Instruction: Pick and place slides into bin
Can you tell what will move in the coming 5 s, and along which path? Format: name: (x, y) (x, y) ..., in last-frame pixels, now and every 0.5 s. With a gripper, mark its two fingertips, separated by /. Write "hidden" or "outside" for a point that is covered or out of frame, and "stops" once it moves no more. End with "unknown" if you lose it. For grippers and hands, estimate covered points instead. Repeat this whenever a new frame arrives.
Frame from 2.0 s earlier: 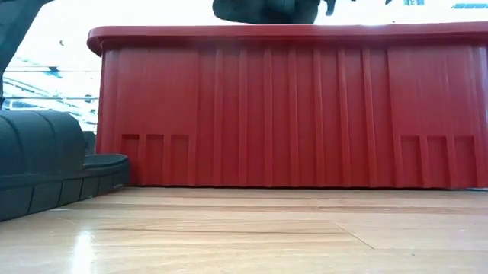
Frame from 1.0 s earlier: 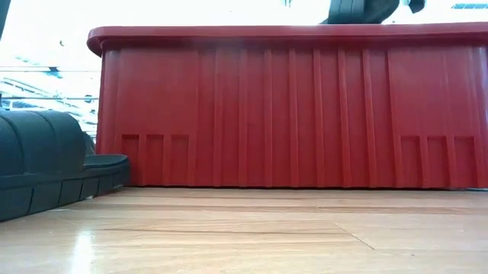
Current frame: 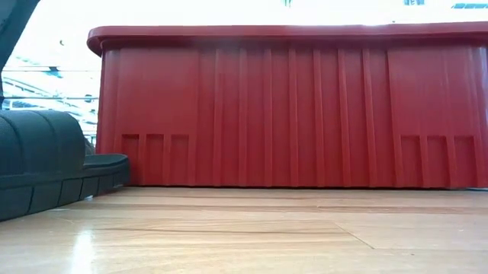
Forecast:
black slide sandal: hidden hidden hidden hidden hidden (235, 0) (233, 0) (223, 0) (235, 0) (248, 2) (285, 11)

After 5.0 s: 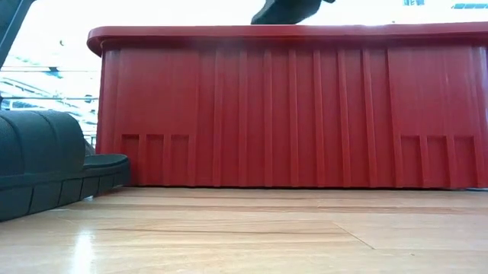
black slide sandal: (285, 11) (327, 18) hidden hidden hidden hidden hidden hidden hidden hidden hidden
right gripper: (294, 6)/(307, 3) (366, 17)/(383, 21) (377, 36)/(394, 38) (396, 61)/(413, 61) (406, 80)/(424, 80) (408, 89)/(425, 89) (401, 78)/(425, 78) (400, 59)/(425, 58) (396, 42)/(418, 39) (364, 37)/(382, 34) (356, 50)/(375, 49)

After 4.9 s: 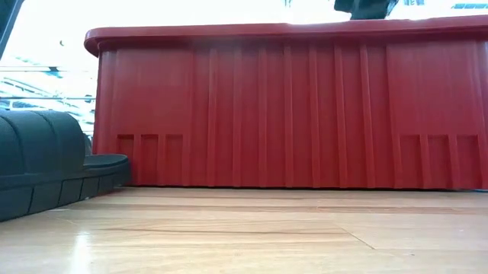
right gripper: (358, 46)/(377, 44) (346, 68)/(367, 68) (343, 84)/(364, 84) (343, 93)/(364, 93) (343, 100)/(364, 100) (351, 109)/(371, 109) (354, 112)/(373, 112) (350, 108)/(369, 108) (350, 108)/(369, 108) (348, 106)/(368, 106) (338, 70)/(358, 69)

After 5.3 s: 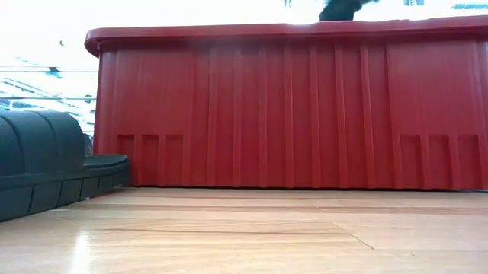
left gripper: outside outside outside outside outside outside (20, 49)/(75, 40) (38, 70)/(90, 53) (33, 113)/(86, 99) (18, 113)/(84, 117) (25, 82)/(80, 108)

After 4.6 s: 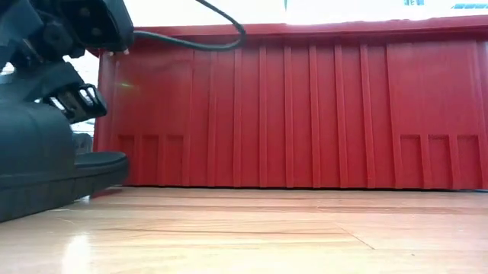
black slide sandal: (42, 163) (37, 163) (35, 164) (33, 163) (35, 87) hidden hidden (208, 0) (264, 23) (262, 32) (255, 32)
left gripper: (15, 110)/(84, 119) (27, 75)/(80, 105) (23, 90)/(67, 111) (13, 127)/(52, 140) outside outside outside outside (259, 29)/(271, 24) (245, 31)/(255, 27) (237, 30)/(248, 26)

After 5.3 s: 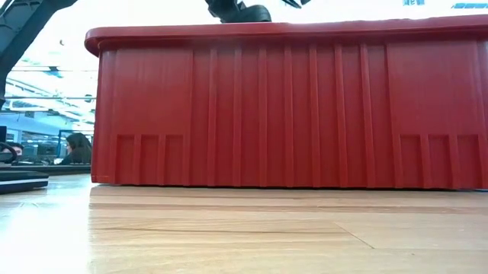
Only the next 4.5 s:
black slide sandal: (253, 30) (253, 39) (254, 40) (258, 43) (264, 46) (265, 46) hidden hidden hidden (296, 33)
left gripper: (233, 29)/(246, 24) (232, 36)/(244, 32) (233, 38)/(246, 34) (235, 40)/(249, 37) (238, 43)/(252, 40) (241, 42)/(254, 39) (243, 36)/(258, 33) (239, 35)/(258, 28) (232, 37)/(250, 32) (242, 39)/(256, 36)
right gripper: outside (263, 37)/(282, 37) (265, 41)/(285, 41) (269, 48)/(288, 48) (271, 53)/(290, 53) (278, 53)/(292, 53) (291, 51)/(303, 51) (296, 48)/(308, 48) (302, 45)/(314, 45) (303, 30)/(316, 30)

